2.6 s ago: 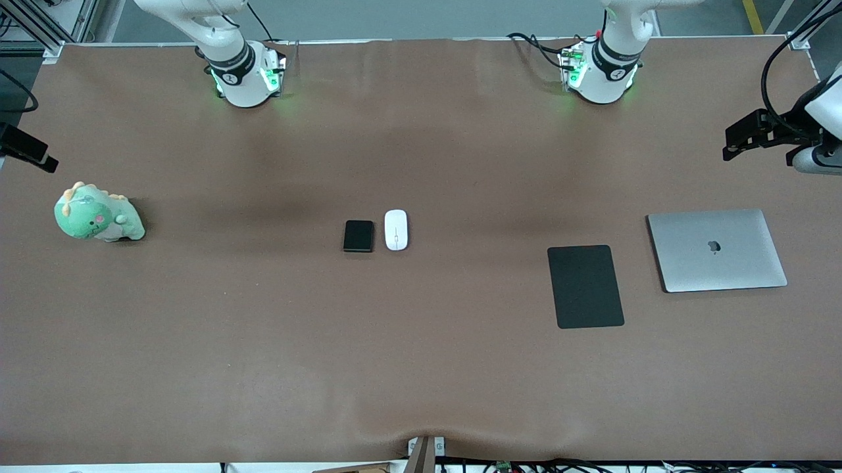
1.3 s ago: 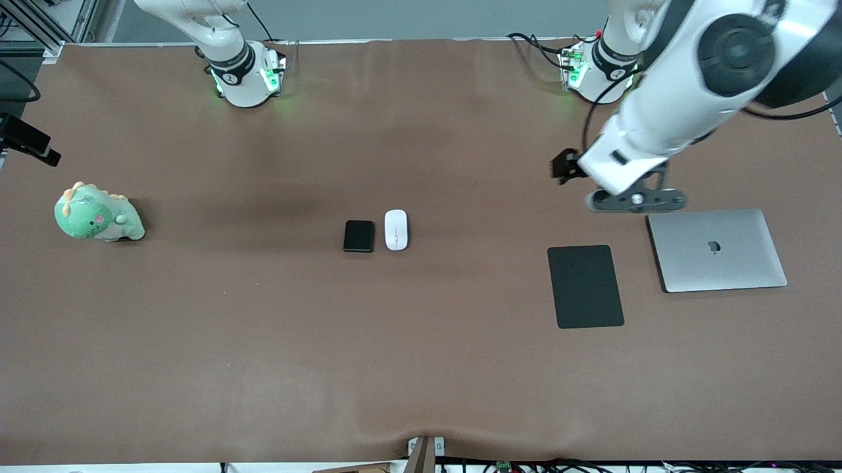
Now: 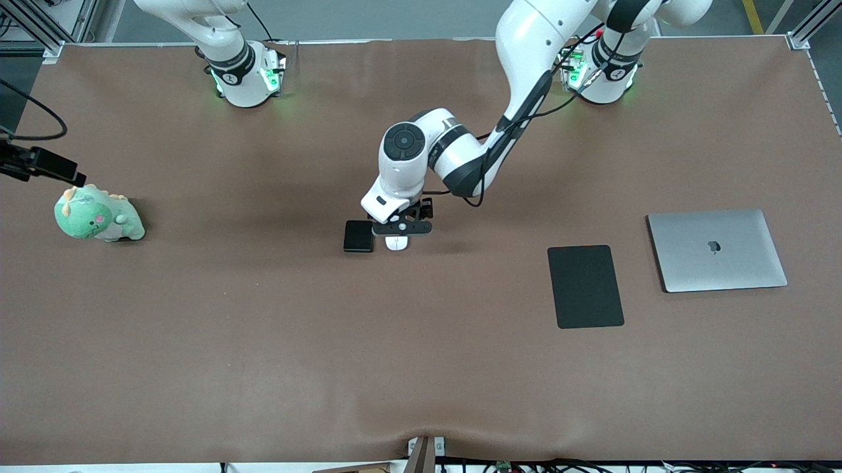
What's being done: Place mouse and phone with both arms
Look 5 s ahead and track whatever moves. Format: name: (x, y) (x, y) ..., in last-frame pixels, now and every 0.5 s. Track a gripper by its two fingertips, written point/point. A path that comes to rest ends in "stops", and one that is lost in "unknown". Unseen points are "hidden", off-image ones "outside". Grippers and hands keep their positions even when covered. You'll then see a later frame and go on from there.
white computer mouse: (396, 230) (396, 230) (396, 230) (395, 231) hidden hidden hidden hidden (593, 292) stops
robot's left gripper: (381, 221)/(416, 220) (379, 229)/(412, 229) (384, 235)/(413, 235) (383, 239)/(404, 238) (436, 260)/(460, 256) (529, 287)/(554, 283) (581, 297)/(605, 296) (589, 299)/(612, 299) (584, 300)/(606, 300) (576, 299)/(612, 300) (599, 286)/(639, 287)
robot's right gripper: (32, 176)/(82, 182) (52, 189)/(101, 193) (67, 193)/(116, 195) (144, 200)/(186, 198) (200, 199)/(243, 199) (273, 211)/(313, 208) (327, 230)/(363, 228) (332, 236)/(366, 235) (334, 241)/(367, 240) (342, 237)/(375, 237) (343, 235)/(375, 235)

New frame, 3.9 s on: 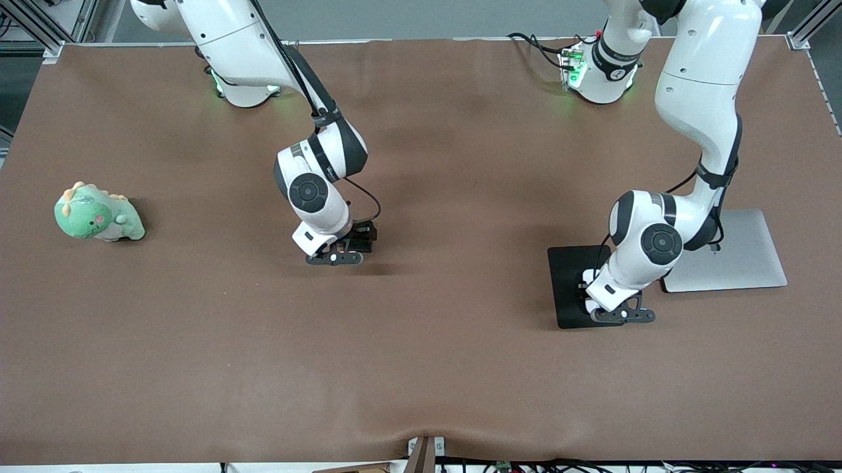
small black phone: (358, 236) (358, 236) (358, 236) (329, 237) (280, 237) (221, 237) (184, 233) stops
robot's left gripper: (584, 300)/(607, 300) (576, 298)/(611, 299) (593, 291)/(632, 292) (660, 241)/(708, 245) (702, 185)/(757, 189) (723, 153)/(782, 158) (719, 145)/(778, 151) stops
robot's right gripper: (333, 241)/(367, 240) (342, 237)/(374, 237) (343, 235)/(375, 235) (344, 225)/(371, 228) (291, 223)/(320, 230) (204, 235)/(230, 240) (170, 226)/(196, 229) (177, 224)/(202, 226) (167, 233)/(198, 235) (124, 271)/(161, 270) (62, 293)/(107, 291)

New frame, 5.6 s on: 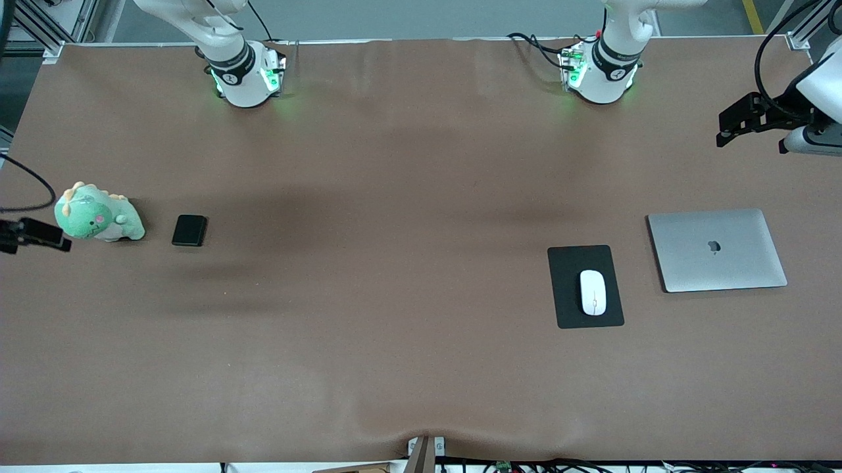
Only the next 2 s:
robot's right gripper: (18, 249)/(67, 247) (1, 192)/(52, 187) (6, 169)/(56, 163) (34, 157)/(84, 151) (17, 154)/(71, 151)

